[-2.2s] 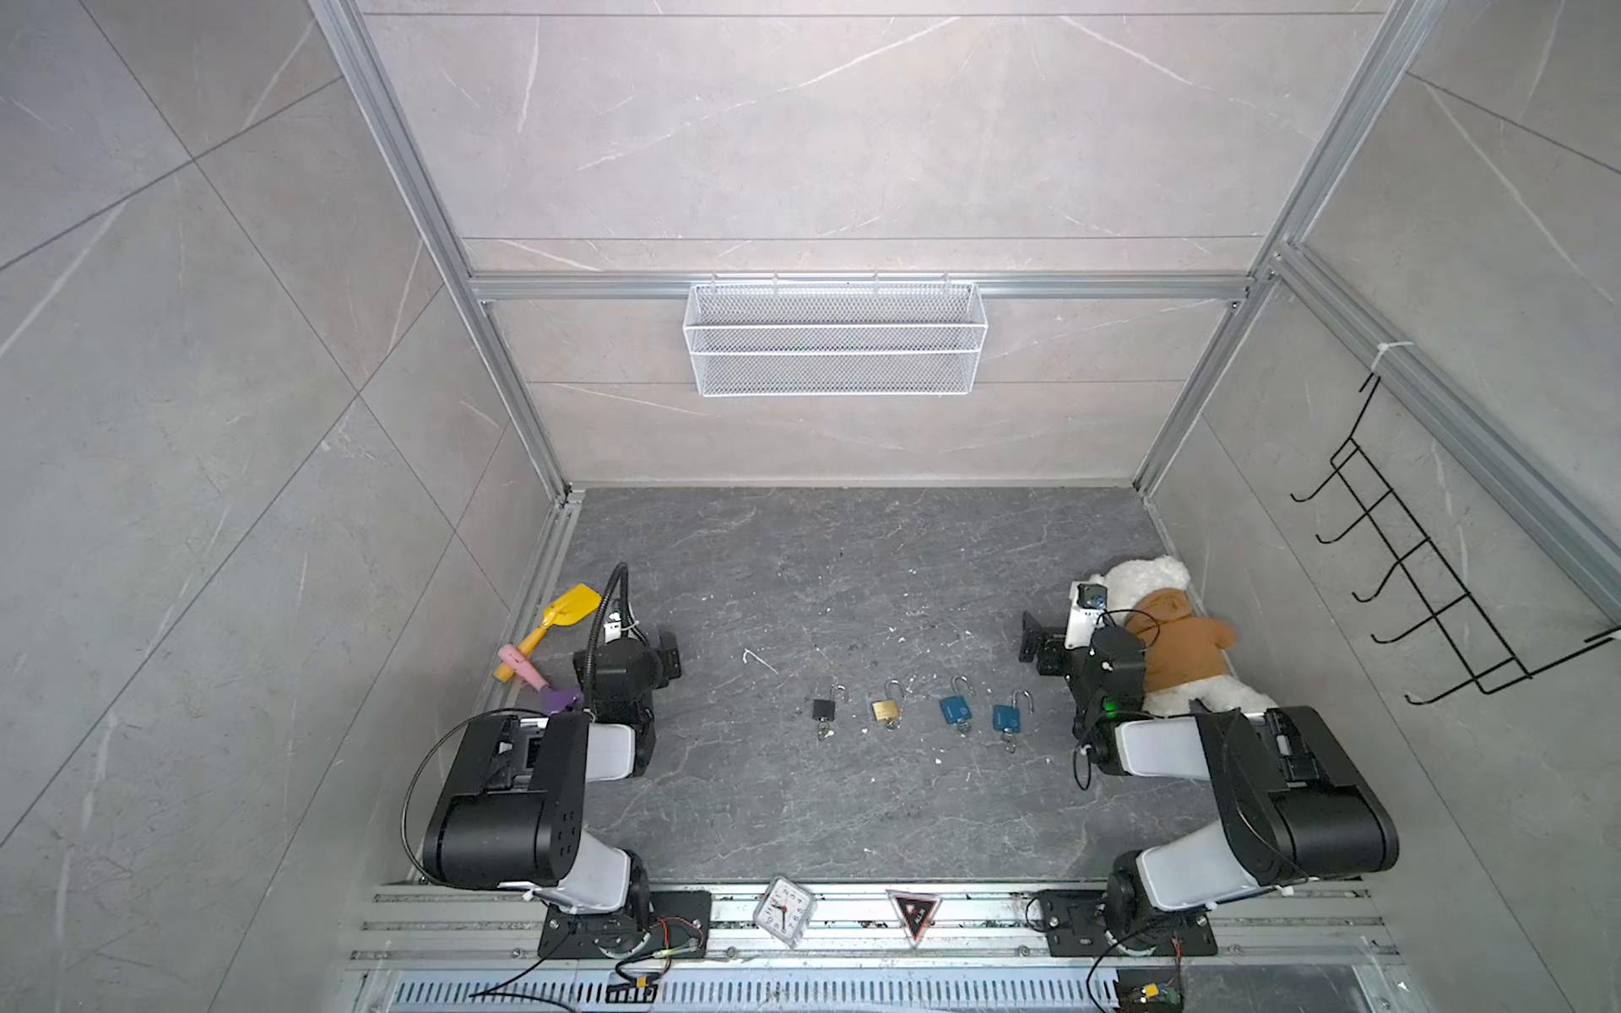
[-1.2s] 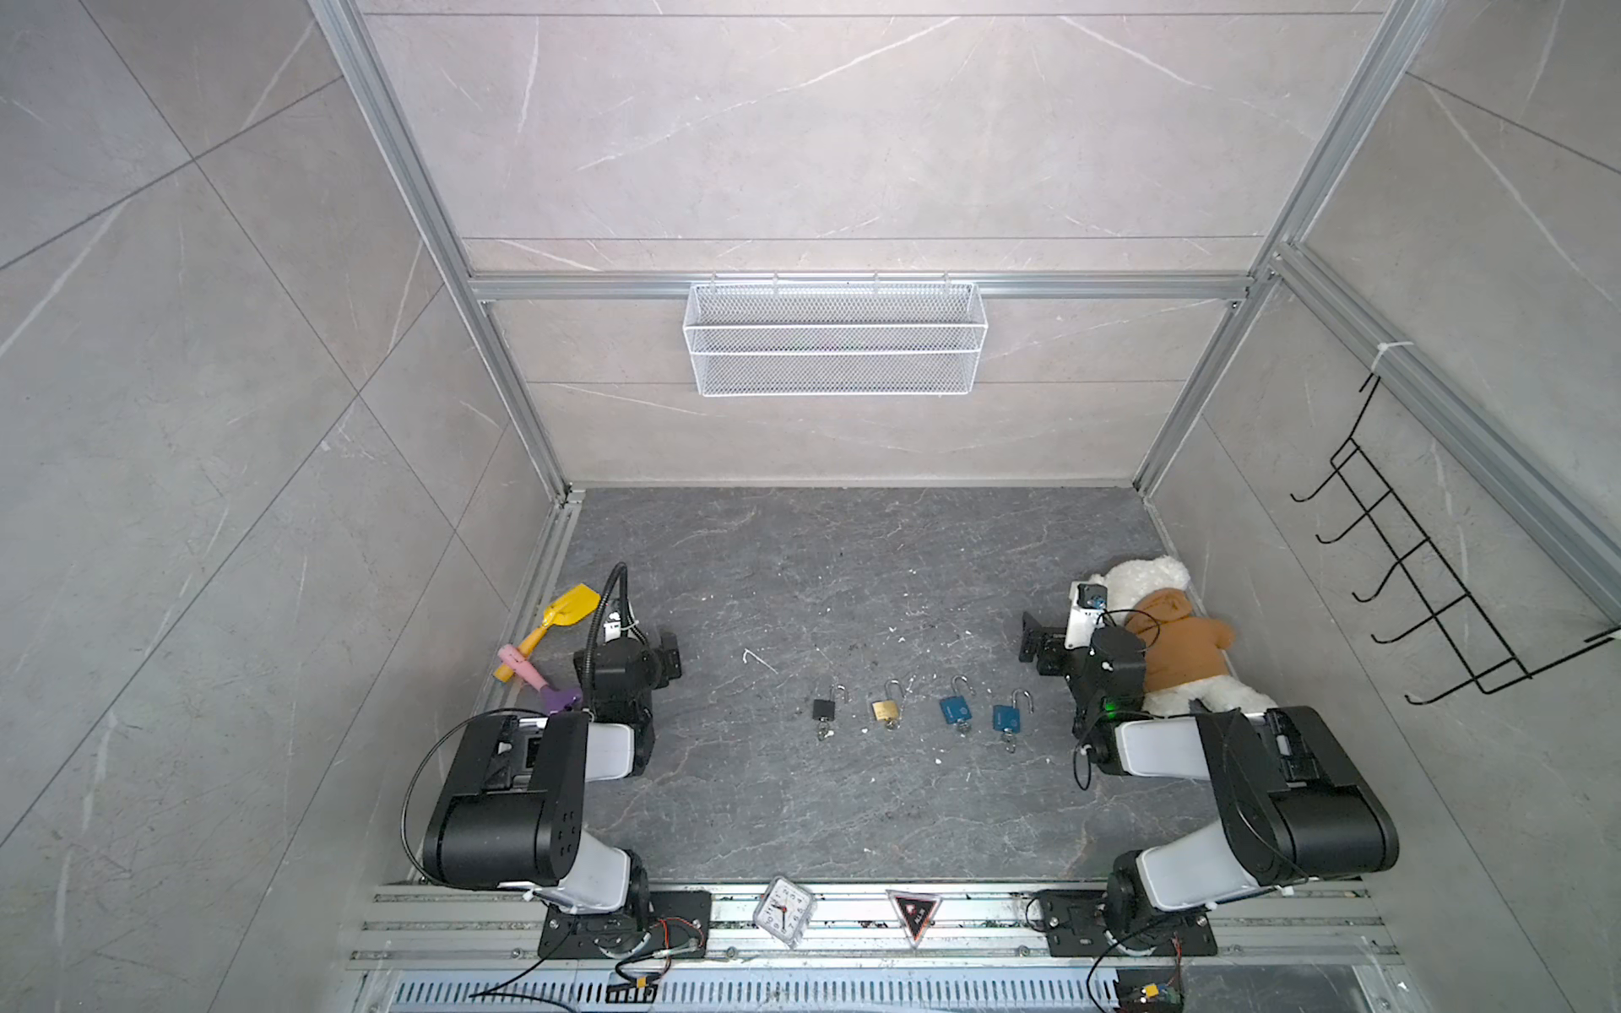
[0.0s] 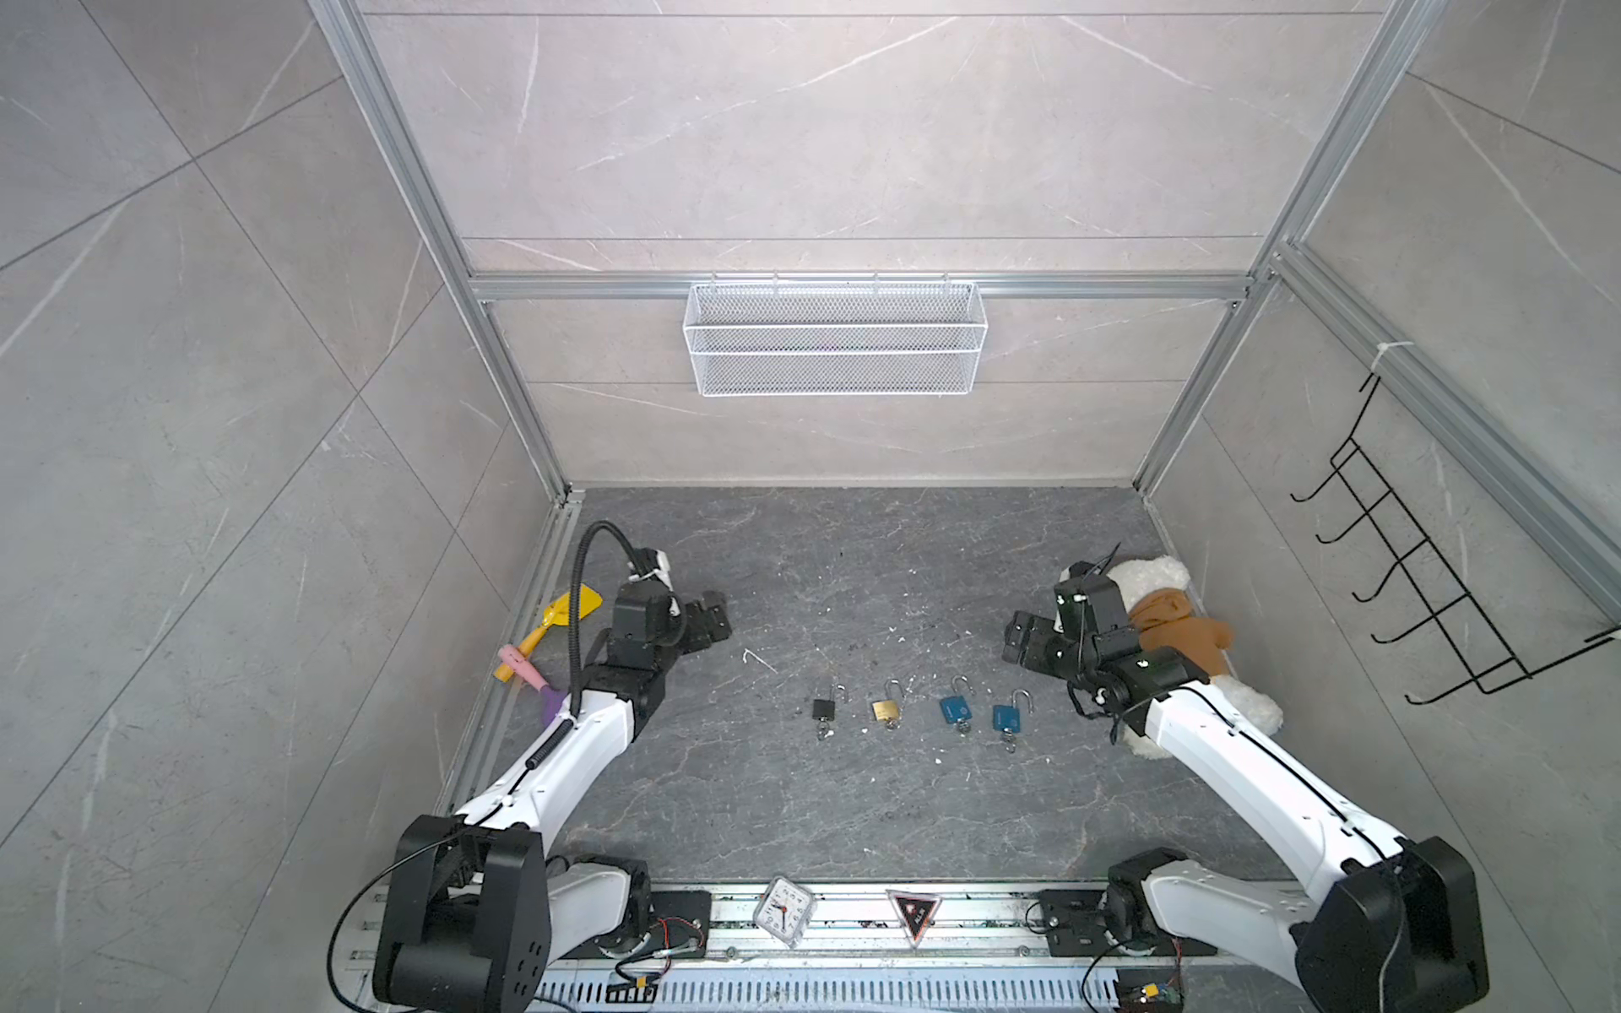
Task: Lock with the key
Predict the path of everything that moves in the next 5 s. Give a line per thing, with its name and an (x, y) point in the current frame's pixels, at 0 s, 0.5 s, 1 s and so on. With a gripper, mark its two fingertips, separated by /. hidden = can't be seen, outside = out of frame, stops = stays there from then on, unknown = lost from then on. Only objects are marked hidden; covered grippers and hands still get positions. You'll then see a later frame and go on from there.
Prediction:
left gripper: (719, 595)/(729, 633) (802, 634)/(802, 675) (819, 635)/(815, 676) (822, 634)/(817, 675) (825, 636)/(818, 677) (828, 638)/(820, 678) (840, 635)/(831, 673) (847, 630)/(840, 666) (848, 633)/(843, 668) (838, 634)/(843, 674) (824, 625)/(840, 673)
right gripper: (1013, 615)/(1003, 658) (1003, 679)/(999, 712) (995, 705)/(994, 727) (986, 704)/(987, 726) (976, 701)/(977, 724) (965, 697)/(967, 722) (898, 681)/(904, 704) (848, 676)/(856, 695) (837, 675)/(844, 692) (838, 657)/(845, 674) (842, 631)/(848, 646)

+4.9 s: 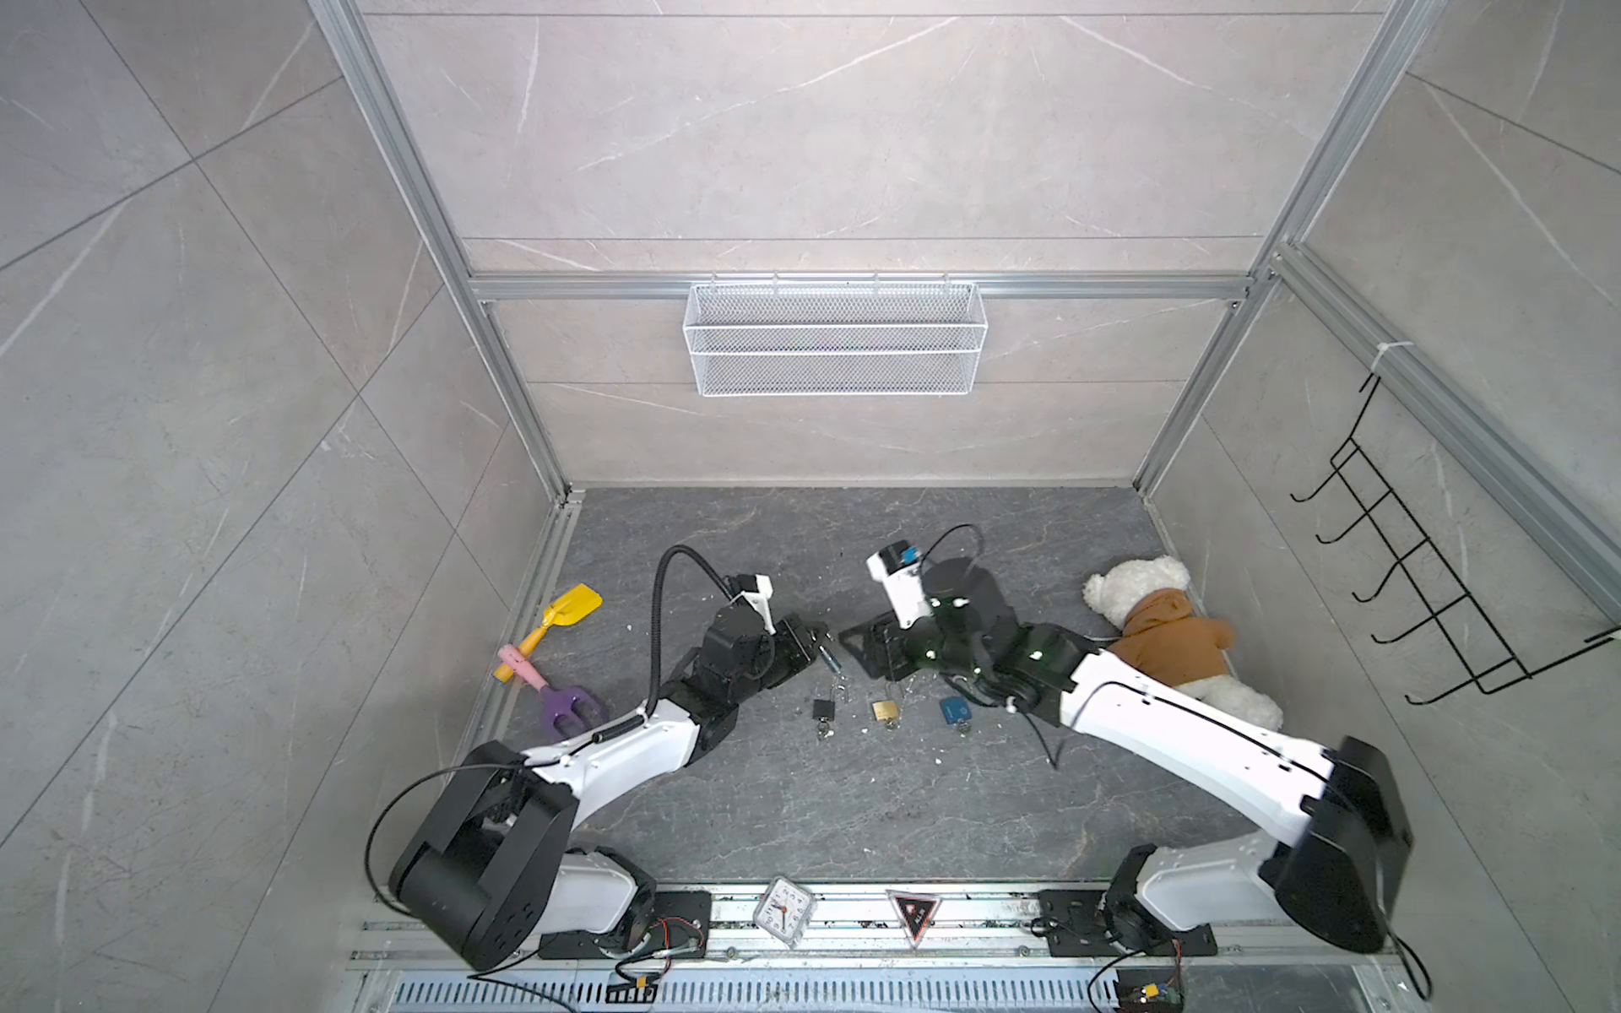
blue padlock: hidden (838, 603) (840, 595) (841, 590) (842, 591) (843, 593) (843, 595) (843, 596) (847, 599) (867, 607) (877, 628)
left gripper: (823, 631)/(843, 679) (829, 589)/(819, 635) (833, 570)/(812, 616) (833, 565)/(813, 610) (836, 568)/(816, 610) (841, 572)/(821, 610) (841, 572)/(821, 610) (841, 572)/(821, 610) (839, 562)/(820, 603) (833, 530)/(818, 570) (864, 583)/(854, 608)
right gripper: (841, 633)/(848, 648) (849, 618)/(847, 631) (851, 602)/(843, 615) (850, 595)/(842, 608) (848, 595)/(841, 608) (848, 595)/(841, 608) (848, 595)/(841, 608) (849, 596)/(842, 608) (855, 598)/(848, 610) (878, 599)/(873, 612) (897, 620)/(894, 633)

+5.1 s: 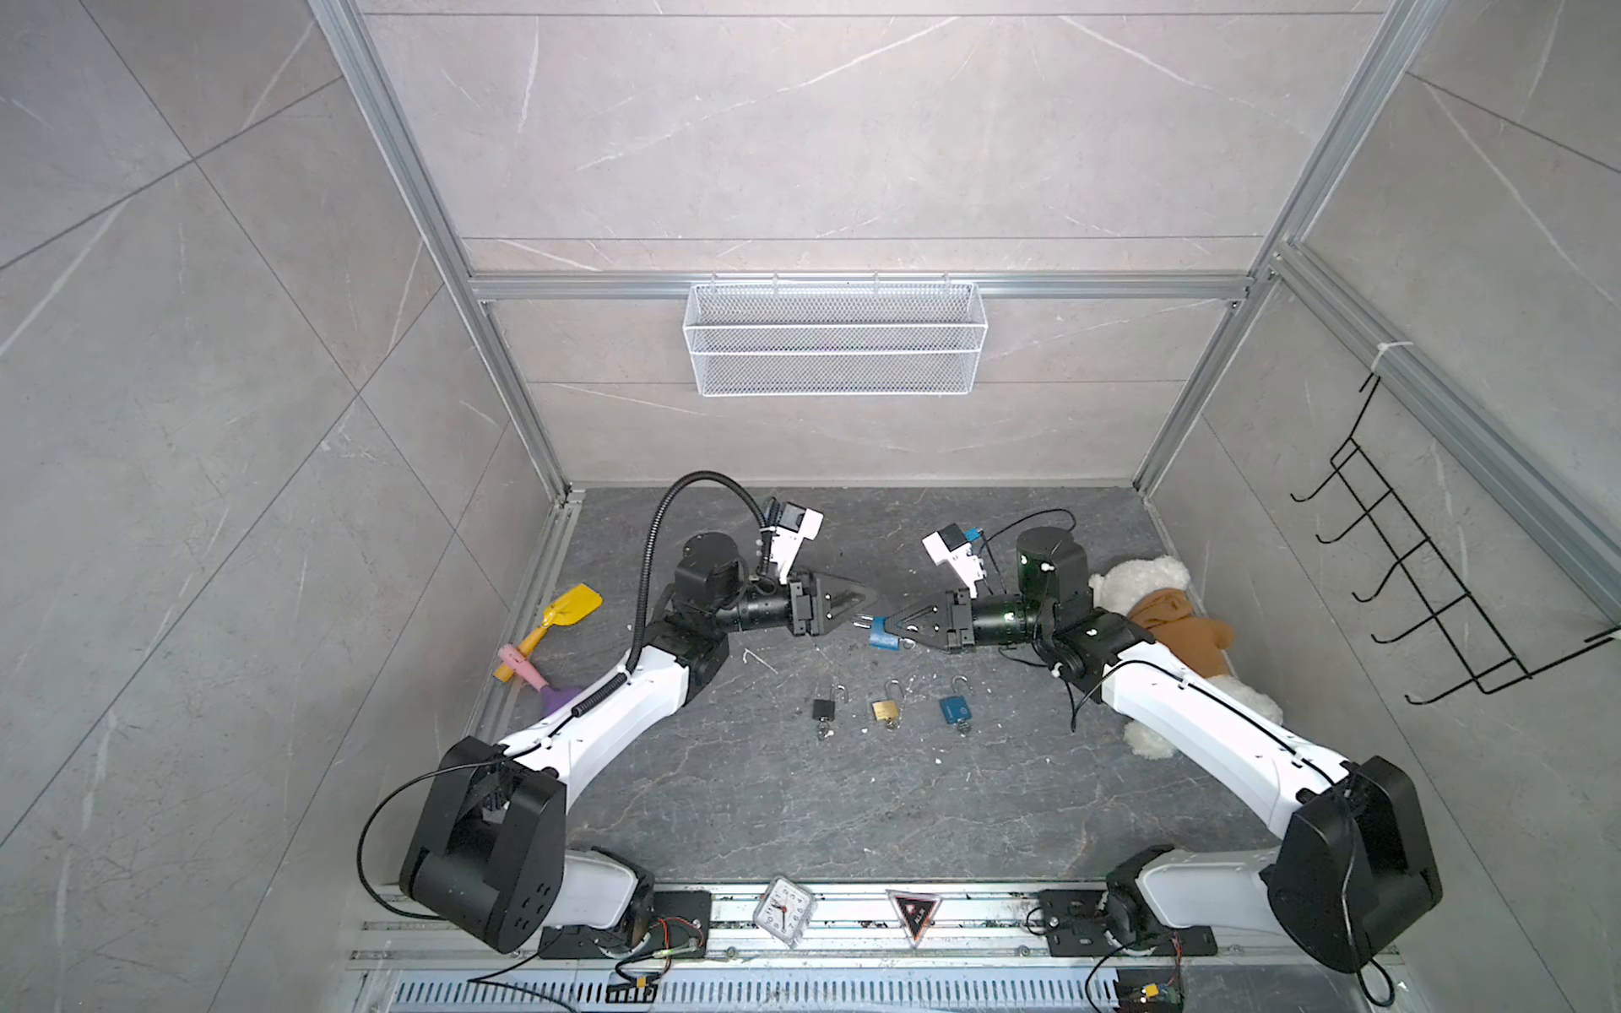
blue padlock: (879, 631) (884, 621) (889, 610) (889, 612) (889, 613) (891, 617) (893, 624) (894, 624) (894, 612) (894, 599) (900, 600)
small silver key: (907, 643) (913, 633) (919, 626) (919, 624) (918, 625) (920, 630) (923, 635) (924, 633) (923, 617) (925, 603) (933, 604)

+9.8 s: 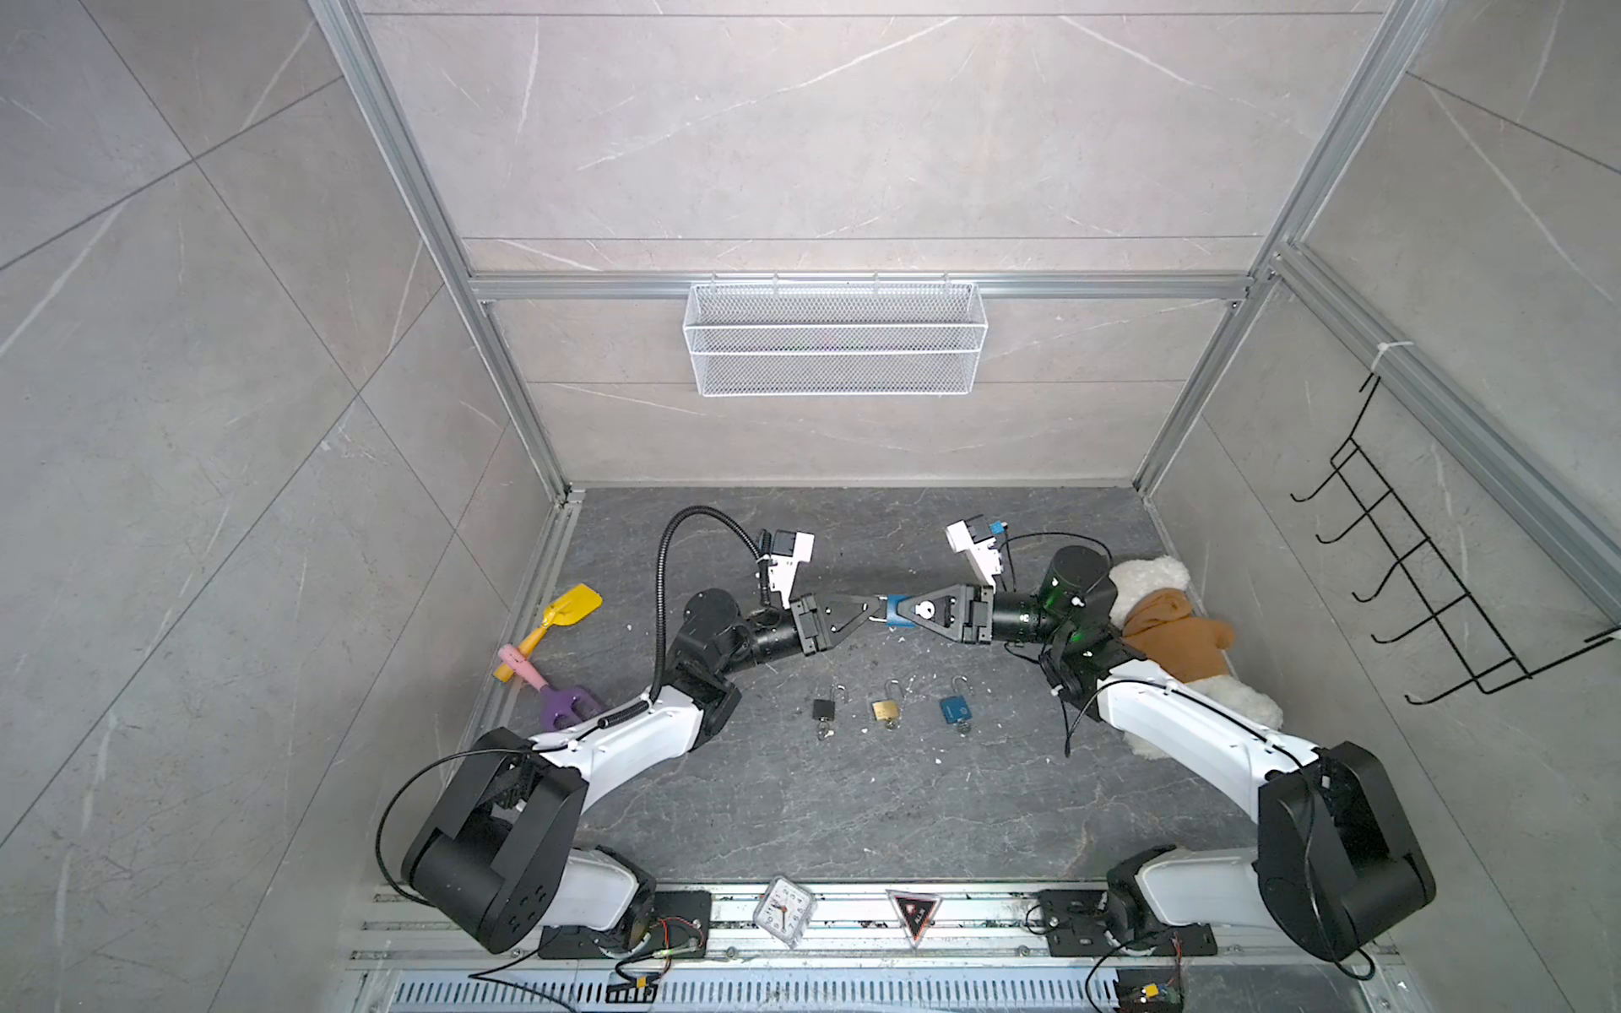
left gripper: (866, 600)/(866, 613) (866, 600)/(866, 613) (878, 604)/(878, 618) (890, 608)/(890, 623) (897, 613)/(897, 627) stops
right gripper: (897, 603)/(897, 615) (899, 603)/(899, 615) (901, 605)/(901, 617) (903, 607)/(903, 619) (909, 608)/(910, 620) (922, 608)/(926, 620) (930, 611)/(937, 622) (928, 615)/(934, 625) stops

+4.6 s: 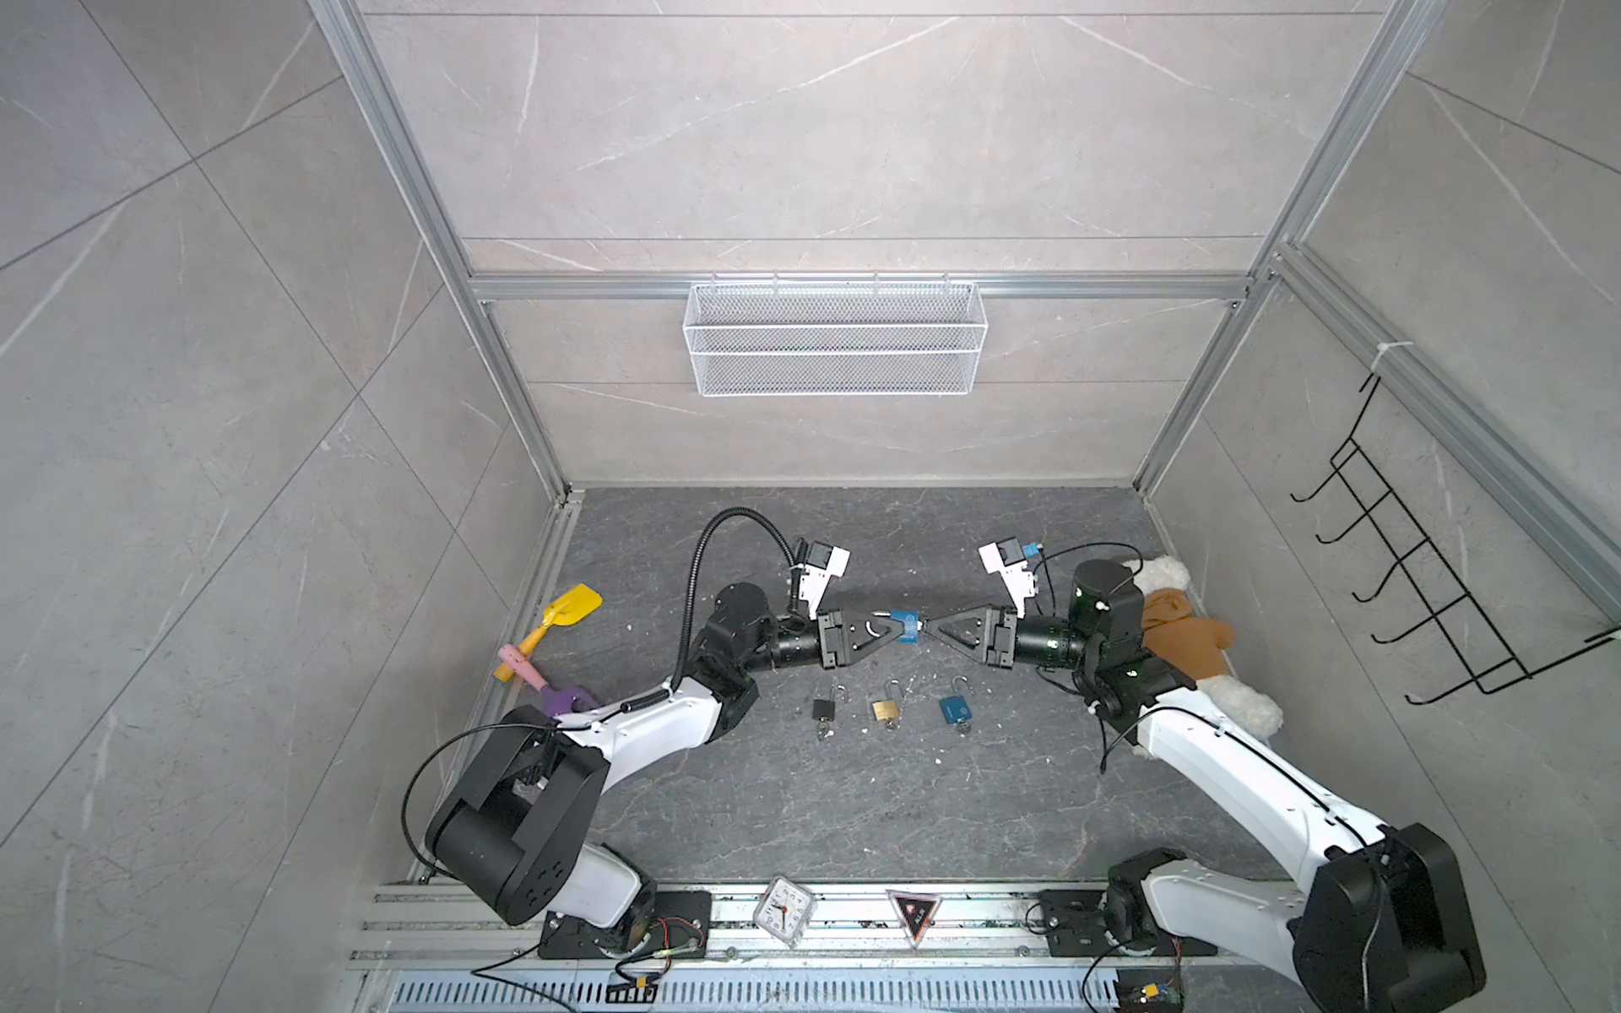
blue padlock: (899, 626) (899, 625) (899, 624) (886, 613) (870, 602) (886, 608) (921, 626) (961, 656) (981, 670) stops
left gripper: (899, 618)/(899, 631) (899, 617)/(899, 630) (899, 616)/(899, 629) (885, 606)/(886, 619) (868, 597)/(870, 609) (884, 601)/(885, 615) (919, 617)/(917, 631) (961, 645)/(955, 658) (982, 659)/(973, 670) (990, 664)/(974, 672) (996, 661)/(968, 662)
right gripper: (927, 623)/(927, 631) (925, 622)/(925, 630) (923, 621)/(923, 629) (923, 622)/(923, 630) (946, 621)/(946, 629) (992, 626)/(992, 633) (1012, 642)/(1012, 650) (1022, 654)/(1022, 661) (1020, 666)/(1020, 673) stops

